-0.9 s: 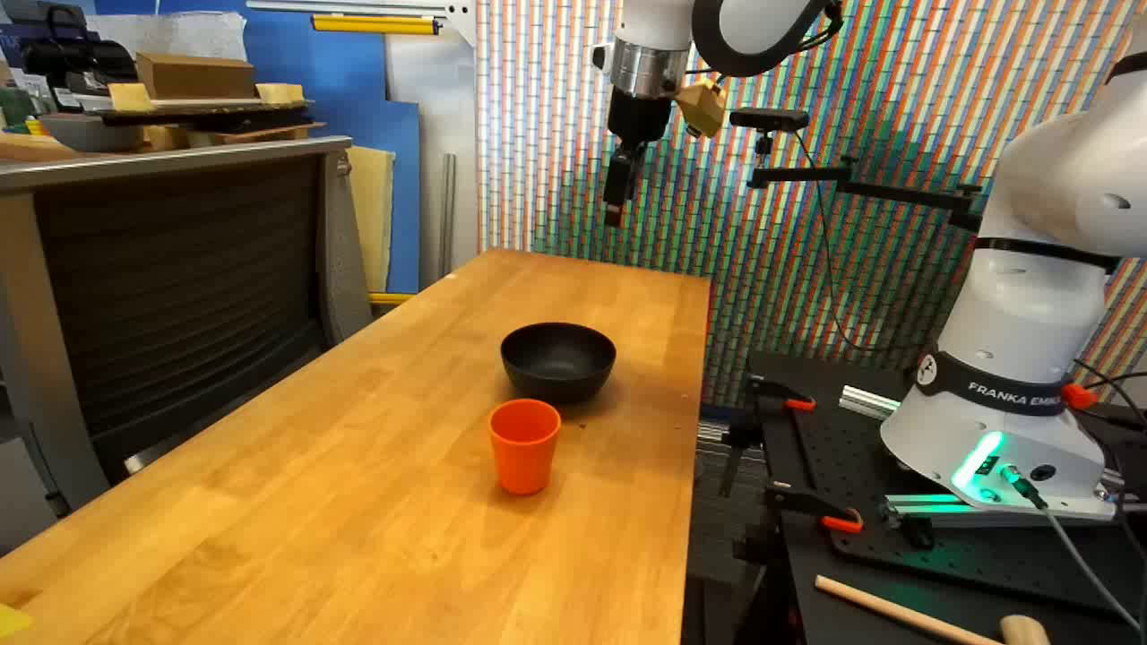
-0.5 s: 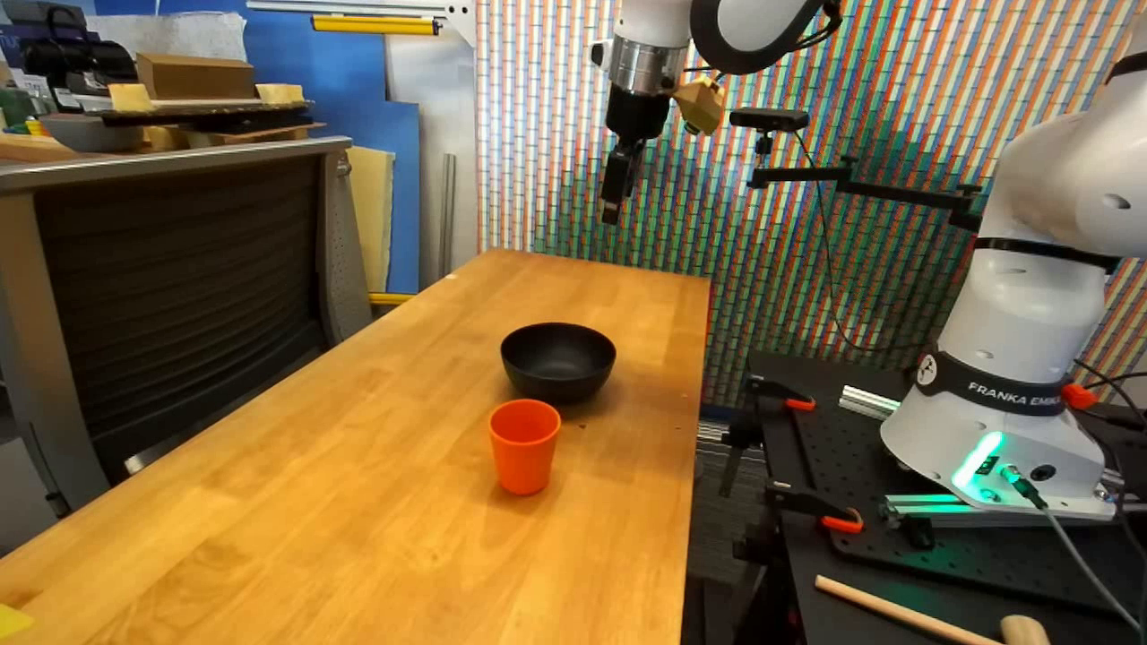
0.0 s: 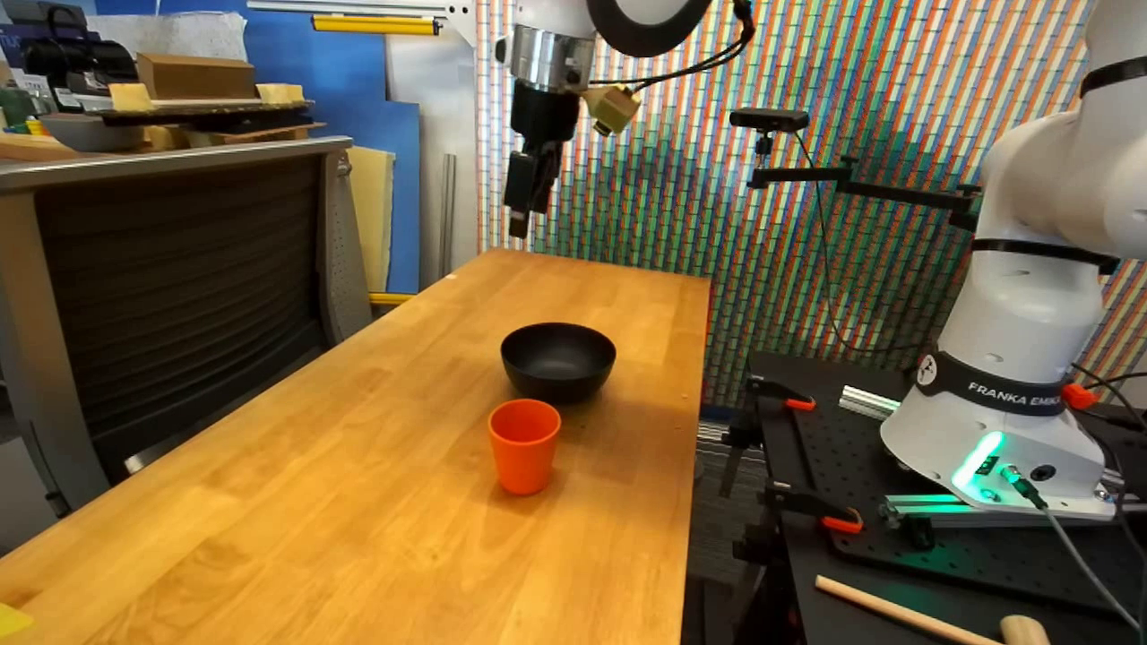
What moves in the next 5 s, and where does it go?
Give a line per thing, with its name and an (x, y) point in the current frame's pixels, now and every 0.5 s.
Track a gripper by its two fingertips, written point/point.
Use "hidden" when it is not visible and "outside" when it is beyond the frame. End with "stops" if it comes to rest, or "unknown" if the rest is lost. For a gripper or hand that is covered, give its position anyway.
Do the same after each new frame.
orange plastic cup: (525, 446) (525, 446) (525, 446) (525, 446) (525, 446) (510, 437) (510, 397) (531, 306) (538, 326) (541, 341) (547, 344)
gripper: (538, 212)/(519, 236) (492, 301)/(471, 322) (507, 339)/(487, 362) (539, 363)/(524, 389) (542, 391)/(531, 421) (514, 408)/(510, 419) (515, 371)/(513, 372) (547, 280)/(545, 281) (566, 299)/(564, 300) (559, 323)/(552, 325) (585, 263)/(562, 276)

